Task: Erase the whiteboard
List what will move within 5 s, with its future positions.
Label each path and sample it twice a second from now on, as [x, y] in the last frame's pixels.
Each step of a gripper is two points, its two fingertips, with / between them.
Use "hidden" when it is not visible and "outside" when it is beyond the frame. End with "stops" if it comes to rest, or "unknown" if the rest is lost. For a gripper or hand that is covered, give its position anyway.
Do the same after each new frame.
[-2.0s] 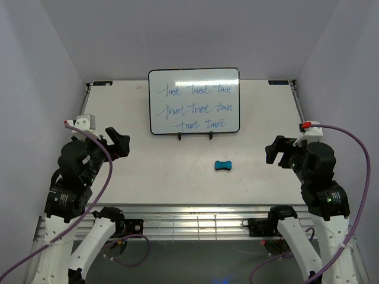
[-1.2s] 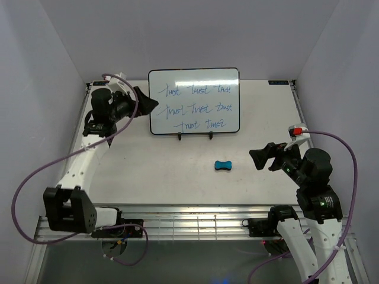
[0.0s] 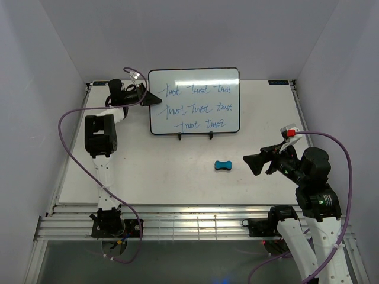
black-framed whiteboard: [194, 101] [195, 101] [195, 99] [196, 96] [208, 91] [199, 95] [174, 117] [161, 144] [166, 153] [171, 156] [172, 157]
robot's left gripper: [161, 101]/[162, 101] [161, 103]/[161, 102] [162, 97]/[162, 97] [163, 90]/[163, 90] [182, 81]/[182, 81] [166, 82]/[167, 82] [135, 114]/[137, 114] [135, 138]/[137, 138] [137, 143]/[138, 143] [142, 146]/[143, 146] [143, 146]/[144, 146]
robot's right gripper: [244, 156]/[260, 148] [244, 155]/[260, 148] [245, 154]/[262, 147] [246, 154]/[263, 147] [247, 153]/[264, 147] [253, 149]/[272, 145] [252, 149]/[271, 147] [224, 167]/[238, 163] [219, 172]/[229, 158] [218, 170]/[224, 159] [221, 167]/[224, 163]

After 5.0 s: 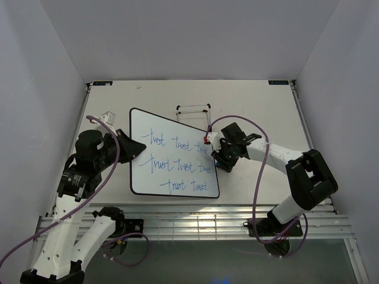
black-framed whiteboard: [172, 157] [183, 165] [190, 169] [191, 170] [191, 172] [190, 173] [190, 174] [186, 170] stops
blue bone-shaped eraser: [223, 165] [210, 147] [171, 139] [172, 142] [177, 142] [161, 149] [199, 164] [201, 159] [215, 156] [193, 162] [215, 163]
robot's left gripper: [143, 146]/[145, 146] [155, 149]/[156, 148] [161, 151]/[162, 151] [160, 153]/[162, 153] [159, 156]/[161, 155] [157, 160]/[159, 159] [154, 160]/[157, 160] [151, 158]/[155, 157] stops
robot's right gripper: [222, 167]/[224, 162] [207, 149]/[210, 145] [168, 140]/[172, 137] [164, 144]/[168, 141] [179, 140]/[184, 138] [154, 151]/[158, 148] [198, 166]/[202, 164] [158, 156]/[162, 154] [210, 156]/[215, 155] [190, 162]/[194, 160] [219, 163]/[223, 163]

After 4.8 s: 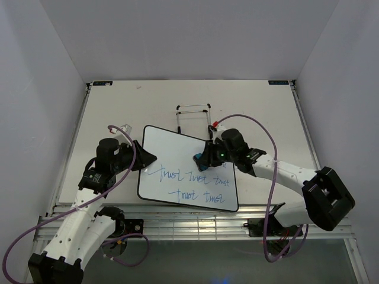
blue bone-shaped eraser: [201, 162] [227, 166] [223, 170] [186, 171] [158, 172] [169, 168] [146, 180] [193, 180] [183, 180] [222, 183] [231, 182]
robot's right gripper: [198, 161]/[202, 161] [224, 163]/[228, 164] [231, 168]/[236, 168] [183, 172]/[187, 170] [156, 172]/[161, 169] [168, 169]/[173, 166] [143, 182]/[147, 178] [190, 180]/[195, 178] [180, 181]/[184, 179] [220, 182]/[225, 182] [228, 181]/[233, 182]

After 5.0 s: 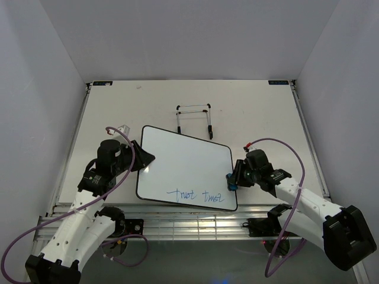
blue bone-shaped eraser: [232, 182] [215, 178] [226, 177] [205, 185] [206, 192] [220, 191] [227, 189] [179, 185] [169, 191] [183, 196] [146, 196]
robot's left gripper: [148, 157]/[153, 156] [147, 157]/[152, 155] [147, 156]/[152, 155] [146, 156]/[151, 155] [146, 156]/[151, 154] [146, 155]/[151, 154] [145, 155]/[150, 154] [140, 154]/[146, 152] stops
robot's right gripper: [229, 181]/[233, 182] [217, 179]/[221, 179] [221, 171]/[226, 171] [204, 186]/[208, 185] [191, 189]/[195, 187] [219, 192]/[224, 193] [227, 189]/[232, 190] [181, 181]/[186, 180] [149, 192]/[153, 189] [196, 196]/[201, 195] [143, 197]/[148, 194]

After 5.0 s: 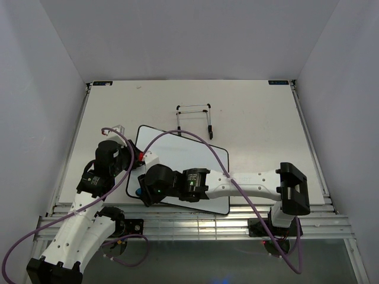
black-framed whiteboard: [179, 170] [181, 171] [181, 172] [179, 172] [179, 171] [179, 171] [180, 171] [180, 170] [181, 170] [181, 164] [183, 158]
blue bone-shaped eraser: [143, 196] [170, 199] [191, 202] [191, 203] [182, 201] [173, 201] [182, 189] [258, 147] [256, 163] stops
robot's left gripper: [139, 156]/[146, 154] [141, 156]/[148, 155] [141, 156]/[148, 155] [139, 154]/[146, 153] [139, 153]/[146, 152] [139, 153]/[146, 152] [140, 153]/[147, 152] [141, 153]/[147, 152] [143, 152]/[147, 152] [146, 146]/[149, 146] [158, 125]/[159, 124]
robot's right gripper: [141, 197]/[146, 194] [169, 200]/[174, 198] [189, 202]/[194, 201] [188, 202]/[192, 198] [180, 201]/[184, 195] [170, 203]/[173, 197] [170, 187]/[174, 182] [258, 149]/[263, 150] [253, 161]/[259, 162] [251, 155]/[261, 157] [256, 145]/[267, 146]

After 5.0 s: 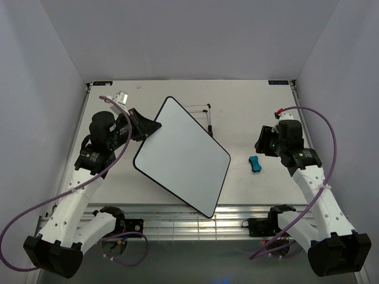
black-framed whiteboard: [183, 157] [186, 140] [195, 118] [206, 102] [215, 95] [220, 87] [210, 82] [211, 83] [201, 85] [198, 91] [199, 97]
robot's left gripper: [159, 124]/[160, 123] [166, 103]/[167, 102] [174, 85]/[175, 85] [181, 71]/[182, 71] [190, 68]/[191, 67] [195, 60]/[196, 60] [181, 56]/[181, 56] [181, 58]/[181, 58] [170, 63]/[170, 63] [163, 72]/[163, 73] [161, 82]/[161, 83]
robot's right gripper: [256, 145]/[267, 146] [254, 145]/[265, 146] [254, 146]/[265, 147] [255, 145]/[266, 146] [256, 145]/[267, 146] [254, 145]/[266, 145] [251, 147]/[263, 146] stops

